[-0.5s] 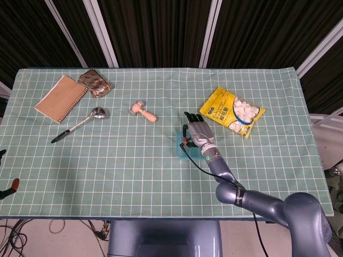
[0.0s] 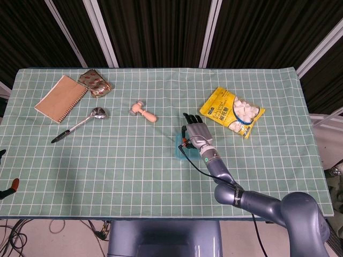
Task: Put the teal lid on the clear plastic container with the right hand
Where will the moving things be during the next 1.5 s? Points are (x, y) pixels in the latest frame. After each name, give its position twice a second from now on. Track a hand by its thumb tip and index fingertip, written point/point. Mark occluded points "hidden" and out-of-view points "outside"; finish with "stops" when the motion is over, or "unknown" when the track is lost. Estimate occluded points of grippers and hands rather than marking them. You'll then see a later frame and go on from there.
left robot hand: (17, 179)/(5, 150) (17, 179)/(6, 150) (19, 177)/(9, 148) (22, 176)/(12, 147)
right robot hand: (184, 139)/(184, 136) (186, 136)/(183, 116) (217, 148)/(215, 118) (248, 163)/(247, 132)

